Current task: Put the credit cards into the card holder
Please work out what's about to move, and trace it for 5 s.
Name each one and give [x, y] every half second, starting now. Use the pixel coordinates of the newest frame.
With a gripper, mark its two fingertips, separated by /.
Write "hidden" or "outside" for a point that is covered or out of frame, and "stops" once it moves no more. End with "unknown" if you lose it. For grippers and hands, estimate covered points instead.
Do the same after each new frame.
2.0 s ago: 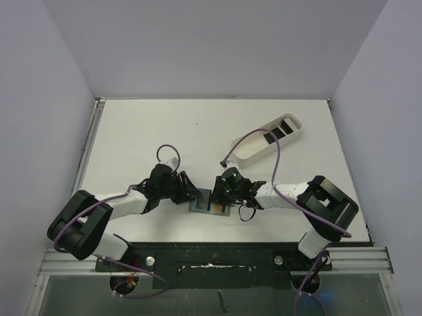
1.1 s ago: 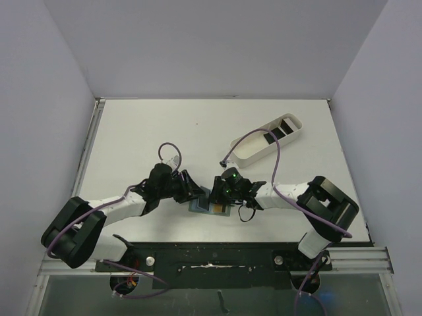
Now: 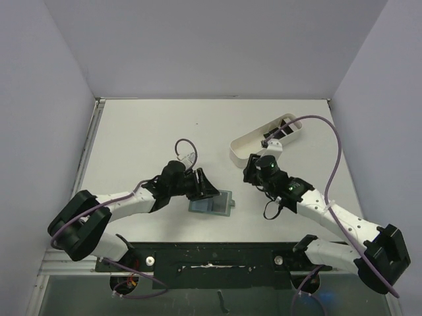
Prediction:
black credit card: [286, 126] hidden hidden hidden hidden hidden hidden hidden [242, 162] [225, 174] [216, 178]
black credit card: hidden hidden hidden hidden hidden hidden hidden hidden [242, 162] [225, 174] [216, 178]
robot's left gripper: [213, 194]/[218, 193] [189, 189]/[196, 187] [188, 193]/[195, 191] [188, 193]/[195, 191] [188, 194]/[194, 192] [187, 196]/[194, 194] [187, 200]/[194, 197] [189, 202]/[195, 199] [196, 188]/[201, 185] [204, 176]/[206, 172] [209, 178]/[209, 175]
robot's right gripper: [245, 171]/[253, 172] [278, 130]/[289, 131] [283, 120]/[292, 118] [284, 127]/[292, 124] [292, 125]/[295, 124] [294, 123]/[294, 123] [294, 113]/[294, 113] [280, 128]/[280, 128] [252, 154]/[253, 154] [229, 172]/[229, 172] [220, 175]/[220, 175]

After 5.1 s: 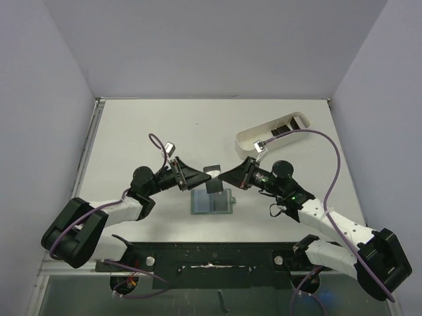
black credit card: [214, 179] [213, 181] [212, 183] [212, 183] [210, 185] [208, 190] [208, 196] [207, 202] [209, 203] stops
black credit card: [214, 179] [213, 181] [212, 183] [214, 182] [224, 181] [235, 182] [233, 189] [232, 196] [233, 198] stops
robot's left gripper: [209, 177]/[209, 176] [209, 178]/[209, 178] [209, 179]/[209, 178] [209, 180]/[209, 180] [208, 180]/[208, 180] [204, 188]/[204, 188] [203, 195]/[203, 195] [205, 199]/[205, 199] [207, 199]/[207, 199] stops
robot's right gripper: [219, 176]/[219, 176] [214, 179]/[216, 180] [215, 180]/[216, 180] [218, 181]/[218, 181] [226, 177]/[226, 177] [239, 181]/[239, 181] [234, 190]/[234, 190] [233, 193]/[233, 193] [234, 195]/[234, 195] [237, 197]/[237, 197] [238, 197]/[238, 197]

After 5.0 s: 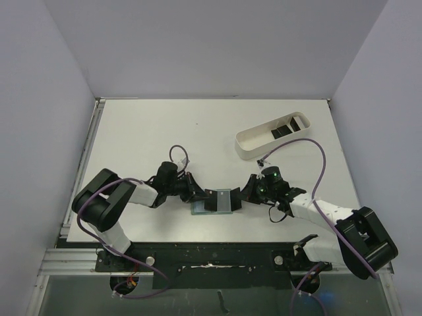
robot's left gripper: [209, 197]/[209, 197] [207, 198]/[207, 198] [210, 198]/[210, 198] [211, 197]/[211, 197] [212, 196]/[212, 196] [205, 195]/[209, 193] [199, 191]/[205, 189] [201, 194]/[207, 191] [203, 195]/[210, 193] [208, 197]/[214, 194] [213, 198]/[219, 195]

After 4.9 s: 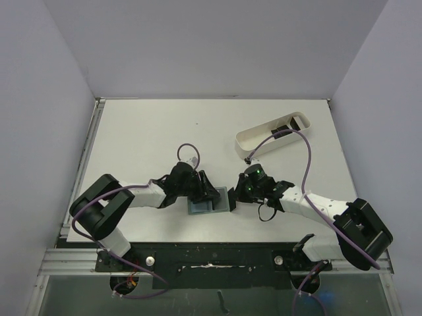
black credit card: [232, 199] [226, 198] [220, 196] [213, 195] [212, 196] [214, 197] [213, 199] [214, 199] stops
robot's left gripper: [213, 198]/[219, 195] [213, 197]/[219, 194] [201, 192]/[203, 191] [194, 200]/[194, 200] [194, 200]/[194, 200] [194, 199]/[194, 199] [194, 199]/[194, 199] [189, 202]/[191, 201] [190, 204]/[191, 204] [193, 205]/[193, 205] [194, 206]/[194, 205]
robot's right gripper: [232, 197]/[232, 197] [237, 195]/[237, 195] [229, 187]/[229, 187] [215, 190]/[215, 190] [214, 192]/[214, 192] [216, 196]/[216, 196] [215, 196]/[215, 196] [216, 196]/[216, 196] [216, 195]/[216, 195] [215, 195]/[215, 195] [217, 193]/[221, 194]

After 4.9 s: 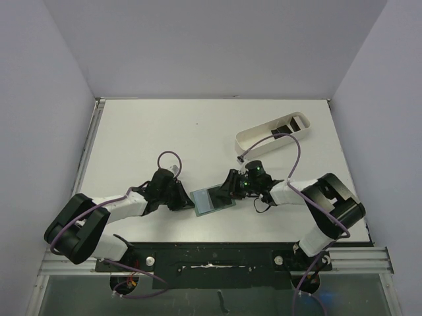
robot's left gripper: [194, 205]/[194, 205] [194, 206]/[194, 205] [194, 205]/[194, 205] [194, 205]/[194, 205] [194, 206]/[195, 205] [194, 206]/[195, 205] [195, 205]/[196, 205] [191, 202]/[199, 198] stops
robot's right gripper: [216, 193]/[220, 195] [217, 192]/[224, 194] [208, 195]/[215, 196] [205, 196]/[212, 197] [208, 194]/[216, 195] [203, 196]/[211, 196] [203, 195]/[210, 194] [223, 185]/[233, 183] [231, 188]/[240, 186] [231, 191]/[237, 190] [233, 192]/[234, 192]

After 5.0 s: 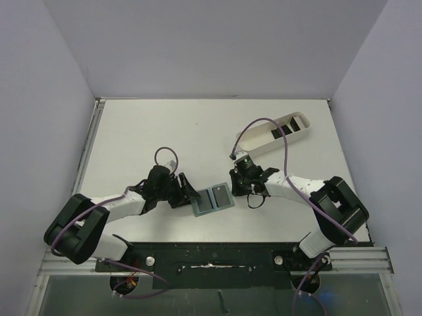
green card holder: [212, 199] [204, 201] [202, 202] [202, 202] [204, 202] [206, 201] [208, 201] stops
black credit card: [204, 201] [195, 203] [193, 203] [193, 203] [195, 203] [197, 203] [198, 202] hidden hidden hidden hidden
black credit card: [222, 196] [213, 199] [211, 199] [211, 199] [211, 199] [211, 199] [211, 200] [212, 200] hidden hidden hidden
robot's left gripper: [192, 201]/[200, 197] [184, 202]/[192, 198] [180, 203]/[189, 199] [180, 204]/[189, 200] [186, 204]/[193, 199] [190, 197]/[196, 192] [193, 197]/[197, 192] [200, 196]/[205, 192] [203, 195]/[206, 193] [207, 199]/[209, 199] [207, 199]/[208, 199]
robot's right gripper: [233, 193]/[234, 192] [225, 198]/[226, 198] [223, 199]/[224, 198] [223, 199]/[224, 199] [223, 199]/[224, 199] [223, 199]/[223, 199] [222, 200]/[223, 200] [221, 201]/[223, 201] [221, 197]/[224, 196] [225, 199]/[230, 198] [223, 195]/[230, 196]

